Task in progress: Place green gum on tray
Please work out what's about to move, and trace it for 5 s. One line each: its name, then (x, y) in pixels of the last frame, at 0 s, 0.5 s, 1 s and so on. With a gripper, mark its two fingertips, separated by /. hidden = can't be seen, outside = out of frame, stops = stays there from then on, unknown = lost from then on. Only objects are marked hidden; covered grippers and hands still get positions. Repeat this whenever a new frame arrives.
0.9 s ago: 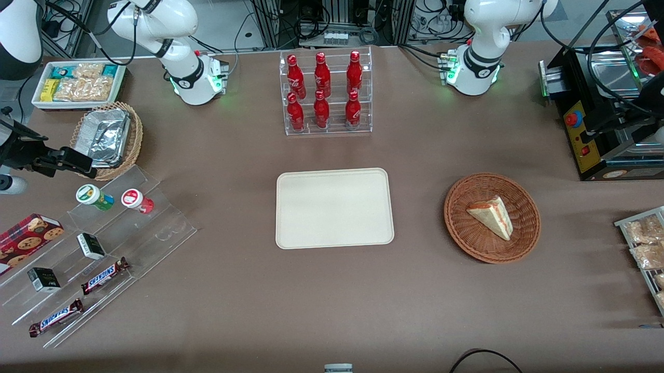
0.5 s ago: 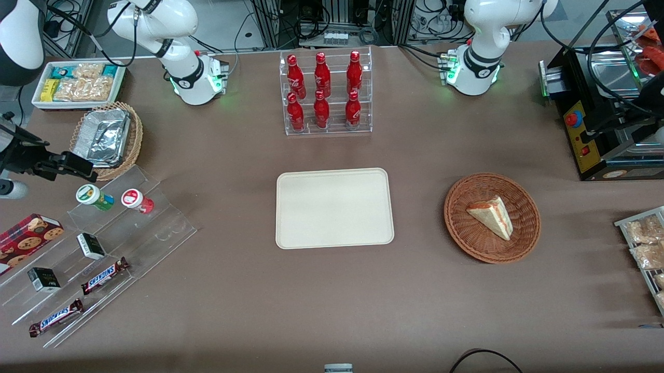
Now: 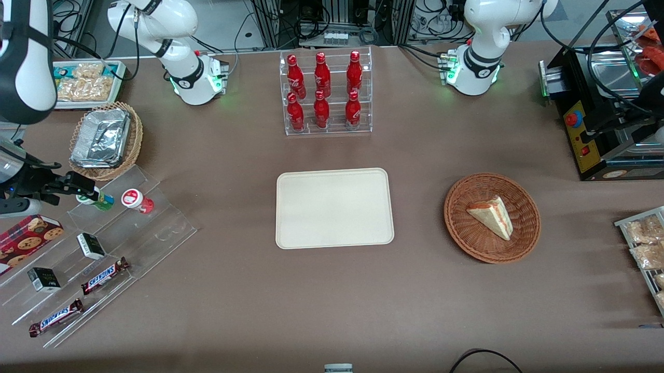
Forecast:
green gum container: (94, 197) (94, 197) (94, 197) (94, 197) (94, 197) (94, 197) (81, 195) (114, 188) (187, 178) hidden hidden
gripper: (60, 202)/(96, 198) (58, 212)/(93, 198) (65, 208)/(98, 193) (74, 206)/(105, 191) (74, 204)/(105, 190) (83, 202)/(101, 193) (67, 201)/(87, 190) (91, 192)/(113, 181) (174, 179)/(195, 172) (262, 185)/(283, 184) (307, 201)/(325, 201)

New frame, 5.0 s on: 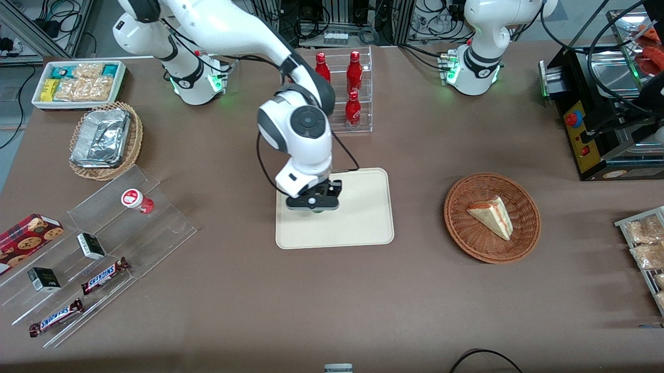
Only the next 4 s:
gripper: (307, 201)/(325, 201) (322, 201)/(340, 202) (328, 196)/(344, 197) (325, 195)/(346, 196) (311, 191)/(340, 193) (255, 178)/(289, 177) (161, 161)/(197, 159) (113, 160)/(149, 160) (73, 165)/(107, 168)

